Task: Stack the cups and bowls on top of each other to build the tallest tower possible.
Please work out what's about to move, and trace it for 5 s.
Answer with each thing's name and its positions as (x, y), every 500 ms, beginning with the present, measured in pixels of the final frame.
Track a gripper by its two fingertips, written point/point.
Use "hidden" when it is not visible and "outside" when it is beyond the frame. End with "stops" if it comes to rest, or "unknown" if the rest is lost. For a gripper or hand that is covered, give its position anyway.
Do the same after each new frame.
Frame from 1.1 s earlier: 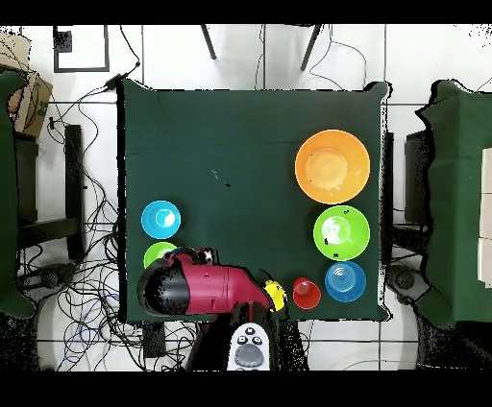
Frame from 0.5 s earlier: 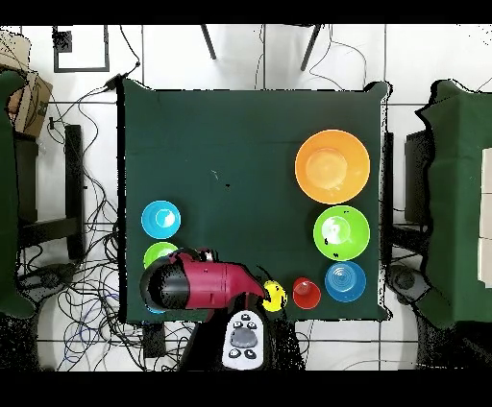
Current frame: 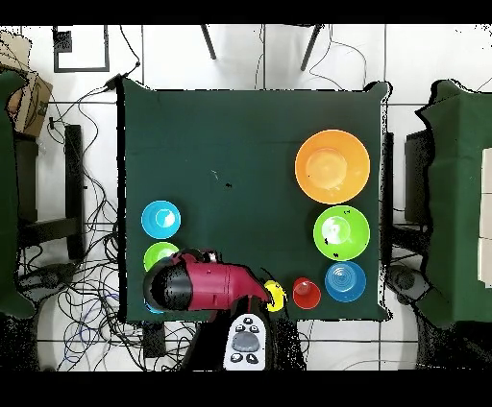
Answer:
gripper: (198, 253)/(213, 252) (198, 254)/(213, 253) (184, 252)/(199, 252) (180, 254)/(195, 255) (183, 251)/(198, 252) (179, 254)/(194, 255) (173, 255)/(188, 256) (175, 254)/(189, 255) stops

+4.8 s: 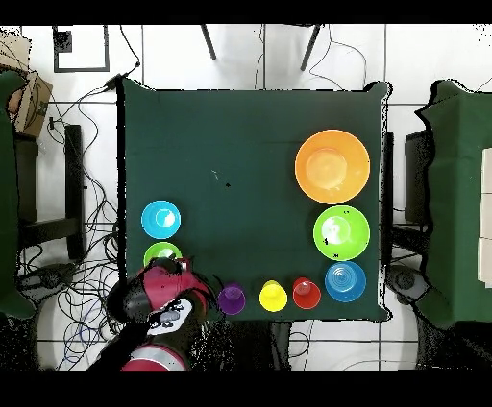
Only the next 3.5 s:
small green bowl: (162, 260) (162, 260) (164, 259) (164, 256) (167, 250) (185, 231) (202, 213) (211, 203)
small light blue bowl: (161, 220) (161, 220) (161, 220) (161, 218) (161, 213) (164, 203) stops
gripper: (177, 254)/(191, 255) (177, 251)/(191, 251) (178, 251)/(191, 251) (183, 250)/(185, 250) (185, 247)/(187, 248) (199, 232)/(199, 232) (224, 210)/(224, 210) (230, 190)/(230, 190)

